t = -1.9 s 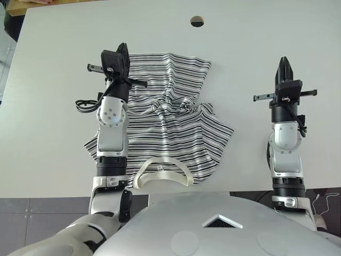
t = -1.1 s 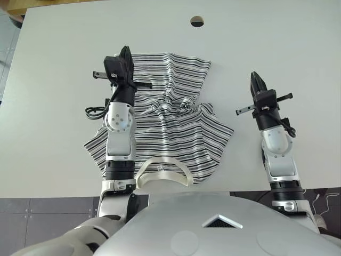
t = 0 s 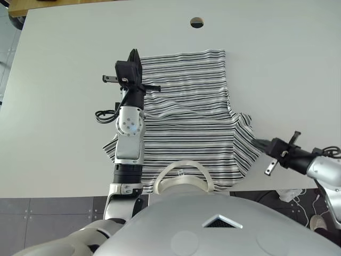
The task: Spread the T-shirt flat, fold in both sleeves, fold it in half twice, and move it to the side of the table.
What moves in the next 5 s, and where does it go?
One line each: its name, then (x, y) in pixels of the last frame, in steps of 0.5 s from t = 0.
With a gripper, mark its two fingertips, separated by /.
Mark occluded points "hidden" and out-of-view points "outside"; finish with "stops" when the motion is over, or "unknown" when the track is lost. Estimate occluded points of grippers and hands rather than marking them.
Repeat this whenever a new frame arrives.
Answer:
black and white striped T-shirt: (183, 124) (184, 123) (199, 109) (199, 109) (199, 109) (200, 109) (205, 109) (210, 109) stops
left gripper: (134, 49)/(136, 49) (141, 58)/(144, 59) (143, 59)/(146, 59) (119, 77)/(127, 81) (124, 118)/(133, 122) (134, 120)/(141, 125) (165, 112)/(169, 115) (181, 122)/(185, 127) (172, 98)/(178, 103) (169, 94)/(177, 99) (169, 92)/(176, 98)
right gripper: (251, 143)/(252, 140) (207, 68)/(208, 66) (236, 64)/(238, 62) (272, 0)/(276, 0) (288, 14)/(291, 13) (297, 10)/(301, 9) (299, 35)/(302, 34) (279, 107)/(287, 103) (259, 141)/(271, 132) (255, 145)/(263, 138) (256, 141)/(258, 139)

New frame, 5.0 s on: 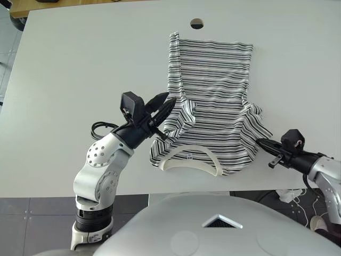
black and white striped T-shirt: (210, 109) (210, 109) (210, 109) (210, 109) (210, 109) (205, 107) (204, 104) (204, 104) (205, 103) (206, 109) (205, 115)
left gripper: (169, 92)/(176, 98) (168, 92)/(176, 97) (168, 92)/(176, 97) (168, 92)/(176, 98) (169, 93)/(176, 98) (165, 93)/(173, 100) (164, 91)/(171, 102) (165, 113)/(168, 125) (166, 135)/(166, 148) (164, 157)/(163, 166) (161, 154)/(161, 159)
right gripper: (256, 141)/(258, 139) (260, 140)/(266, 136) (265, 139)/(273, 133) (266, 138)/(272, 133) (262, 136)/(265, 132) (227, 135)/(230, 129) (211, 143)/(219, 132) (215, 153)/(221, 142) (219, 163)/(223, 152) (228, 171)/(229, 163) (240, 163)/(241, 157)

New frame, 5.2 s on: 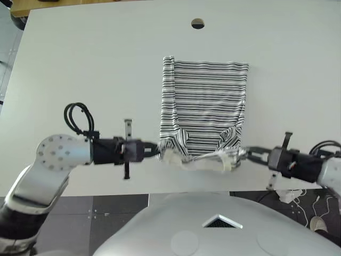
black and white striped T-shirt: (203, 115) (205, 93) (205, 87) (205, 87) (202, 92) (190, 115) (189, 119) (189, 119) (188, 123) (188, 129) (187, 126)
left gripper: (160, 147)/(160, 151) (174, 69)/(176, 73) (174, 44)/(177, 48) (177, 28)/(180, 30) (190, 111)/(190, 114) (164, 105)/(164, 108) (158, 100)/(160, 109) (149, 127)/(148, 141) (153, 141)/(151, 151) (161, 150)/(159, 153) (157, 131)/(156, 135)
right gripper: (244, 155)/(246, 149) (244, 75)/(247, 68) (234, 54)/(239, 47) (237, 58)/(237, 54) (230, 85)/(231, 81) (205, 145)/(206, 142) (209, 140)/(211, 131) (225, 151)/(227, 134) (225, 159)/(226, 146) (220, 164)/(220, 158) (221, 142)/(221, 136)

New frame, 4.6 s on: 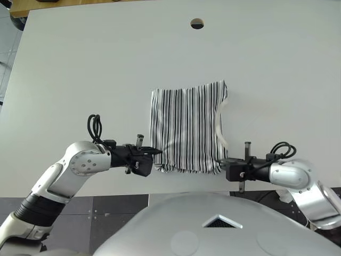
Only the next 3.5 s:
black and white striped T-shirt: (188, 130) (187, 125) (185, 117) (182, 107) (191, 104) (235, 93) (279, 81) (314, 72)
left gripper: (163, 151)/(160, 154) (156, 126)/(155, 130) (150, 104)/(152, 110) (144, 86)/(149, 91) (133, 68)/(138, 71) (132, 62)/(137, 65) (131, 56)/(135, 59) (130, 52)/(134, 54)
right gripper: (220, 165)/(219, 161) (221, 136)/(221, 130) (223, 101)/(225, 95) (220, 70)/(224, 65) (211, 84)/(209, 79) (252, 70)/(252, 66) (292, 55)/(295, 53) (325, 43)/(329, 42)

